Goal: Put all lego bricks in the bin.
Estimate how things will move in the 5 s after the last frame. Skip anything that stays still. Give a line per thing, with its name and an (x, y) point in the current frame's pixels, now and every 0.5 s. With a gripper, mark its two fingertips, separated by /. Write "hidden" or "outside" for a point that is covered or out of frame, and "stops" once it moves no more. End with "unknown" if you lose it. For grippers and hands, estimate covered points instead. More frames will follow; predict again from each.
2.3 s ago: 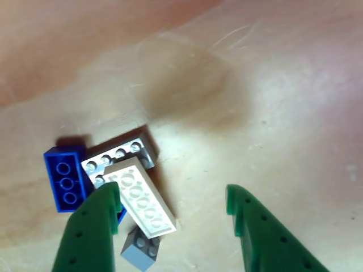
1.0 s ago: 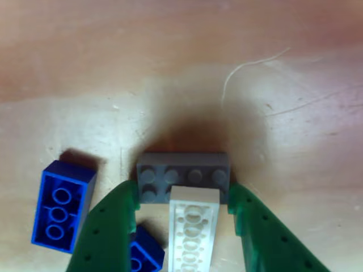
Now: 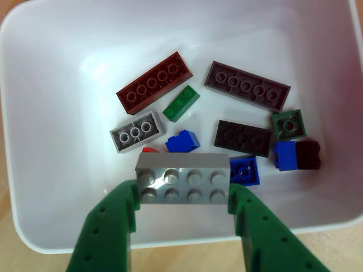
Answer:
gray 2x4 lego brick: (183, 178) hidden hidden hidden (316, 234) (237, 198) hidden hidden hidden hidden (241, 250)
white 2x6 lego brick: hidden hidden hidden (170, 220) (200, 216) (201, 153) hidden hidden hidden hidden (251, 192)
blue 2x4 lego brick: hidden hidden hidden (11, 218) hidden hidden hidden (123, 196) (153, 207) (191, 220) (273, 162)
blue 2x2 lego brick: hidden hidden hidden (104, 246) hidden hidden hidden (194, 235) hidden hidden hidden
red 2x2 lego brick: hidden hidden hidden hidden (85, 186) hidden hidden hidden hidden (20, 270) hidden
green robot gripper: (134, 181)/(233, 185) (124, 181)/(232, 185) (114, 182)/(231, 184) (126, 182)/(231, 184) (171, 182)/(232, 185) (140, 182)/(231, 185) (119, 183)/(231, 185) (110, 183)/(231, 185) (134, 183)/(231, 185) (167, 183)/(231, 185) (142, 182)/(230, 185)

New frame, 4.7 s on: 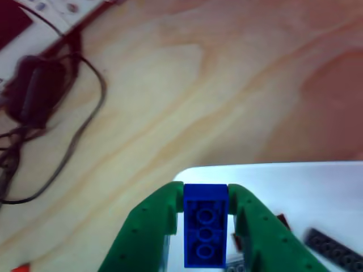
gray 2x4 lego brick: hidden (241, 250) hidden hidden hidden hidden (254, 254) hidden hidden hidden (340, 257)
white 2x6 lego brick: hidden (251, 192) hidden hidden hidden hidden (285, 209) hidden hidden hidden (355, 223)
blue 2x4 lego brick: (206, 226) (318, 120) hidden hidden hidden hidden (335, 141) hidden hidden hidden hidden
blue 2x2 lego brick: hidden hidden (166, 139) (157, 188) (183, 190) (210, 193) (262, 179) hidden hidden hidden (357, 202)
small gray 1x2 lego brick: hidden hidden (163, 200) (149, 249) hidden hidden hidden (170, 141) (183, 164) (203, 184) (211, 192)
red 2x2 lego brick: (20, 270) hidden hidden hidden hidden (151, 94) hidden hidden hidden hidden (86, 184)
green robot gripper: (180, 182)/(231, 185) (117, 182)/(230, 185) (124, 182)/(231, 186) (136, 181)/(230, 185) (164, 182)/(231, 185) (191, 184)/(232, 185) (109, 185)/(231, 185) (107, 184)/(231, 186) (124, 183)/(231, 186) (172, 183)/(232, 185) (192, 183)/(233, 185)

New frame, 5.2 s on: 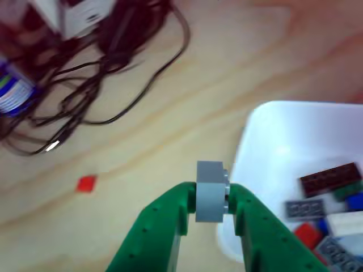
gray 2x4 lego brick: (340, 257) (231, 267) hidden hidden hidden hidden hidden hidden hidden hidden hidden
white 2x6 lego brick: (355, 223) (255, 218) hidden hidden hidden hidden hidden hidden hidden hidden hidden
blue 2x2 lego brick: (357, 202) (255, 191) hidden hidden hidden hidden hidden hidden hidden hidden hidden
small gray 1x2 lego brick: (211, 192) (180, 146) hidden hidden hidden hidden hidden hidden hidden hidden hidden
red 2x2 lego brick: (86, 184) hidden hidden (139, 71) (91, 137) (167, 157) (170, 154) (163, 140) (178, 164) (171, 202) (193, 201)
green robot gripper: (192, 183)/(233, 185) (102, 183)/(230, 185) (110, 183)/(231, 186) (101, 183)/(230, 184) (102, 183)/(230, 185) (137, 182)/(230, 185) (153, 182)/(230, 185) (115, 182)/(230, 185) (121, 182)/(230, 185) (141, 181)/(230, 185) (166, 182)/(232, 185)

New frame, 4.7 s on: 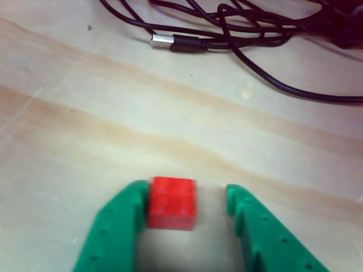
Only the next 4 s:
gray 2x4 lego brick: hidden hidden hidden (300, 174) (217, 216) (204, 139) hidden hidden hidden
white 2x6 lego brick: hidden hidden hidden (306, 139) (222, 162) (223, 97) hidden hidden hidden
blue 2x4 lego brick: hidden hidden hidden hidden (279, 81) (293, 42) hidden hidden hidden
blue 2x2 lego brick: hidden hidden hidden hidden (215, 139) (220, 74) hidden hidden hidden
small gray 1x2 lego brick: hidden hidden hidden (251, 84) (130, 118) hidden hidden hidden hidden
red 2x2 lego brick: (172, 203) (206, 199) (206, 200) (206, 200) (211, 138) hidden hidden hidden hidden
green robot gripper: (145, 181)/(230, 185) (179, 182)/(233, 185) (179, 183)/(233, 186) (179, 184)/(233, 187) (91, 191)/(231, 186) (140, 190)/(230, 185) (212, 186)/(230, 185) stops

